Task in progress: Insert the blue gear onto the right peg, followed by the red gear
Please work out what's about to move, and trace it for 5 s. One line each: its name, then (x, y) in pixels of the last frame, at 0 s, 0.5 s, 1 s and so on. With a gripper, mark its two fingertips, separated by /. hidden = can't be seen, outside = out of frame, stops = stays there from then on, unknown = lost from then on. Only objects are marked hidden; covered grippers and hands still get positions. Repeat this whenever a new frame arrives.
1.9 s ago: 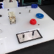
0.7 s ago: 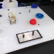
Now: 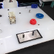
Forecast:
blue gear: (40, 16) (40, 16) (40, 16) (41, 15) (41, 15) (40, 15) (39, 16) (39, 21) (38, 28) (35, 30) (35, 28)
gripper: (41, 8)/(53, 8) (35, 14)/(46, 14) (34, 19)/(44, 18) (36, 19)/(43, 18) (36, 16)/(44, 16) (33, 16)/(42, 15) (31, 17)/(42, 16) (31, 22)/(42, 21) (28, 29)/(40, 28) (25, 32)/(37, 31) (25, 29)/(37, 28)

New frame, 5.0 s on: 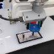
blue gear: (35, 28) (34, 28) (34, 29) (34, 29) (34, 29) (34, 29) (34, 29) (34, 29) (34, 31) (33, 34) (33, 34)
gripper: (25, 29)/(37, 28) (24, 31)/(36, 30) (24, 29)/(36, 28) (23, 31)/(35, 30) (23, 31)/(35, 30) (23, 31)/(36, 30) (23, 32)/(35, 31) (24, 30)/(37, 29) (23, 34)/(35, 33) (23, 37)/(35, 36) (23, 37)/(35, 35)

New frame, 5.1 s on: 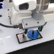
red gear: hidden (33, 22) (33, 22) (33, 22) (33, 22) (33, 22) (34, 21) (36, 19) (38, 19) (37, 22) (37, 26)
gripper: (23, 35)/(36, 34) (22, 26)/(40, 24) (24, 20)/(40, 19) (25, 21)/(39, 20) (25, 27)/(39, 25) (25, 26)/(38, 25) (27, 25)/(35, 24) (30, 21)/(37, 21) (32, 21)/(39, 20) (30, 23)/(38, 22) (29, 29)/(38, 28)

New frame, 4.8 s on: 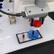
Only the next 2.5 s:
red gear: (37, 24) (36, 28) (36, 29) (36, 28) (35, 30) (34, 30)
gripper: (30, 26)/(38, 25) (29, 31)/(38, 30) (28, 33)/(36, 32) (28, 31)/(37, 30) (27, 33)/(35, 32) (26, 33)/(35, 32)

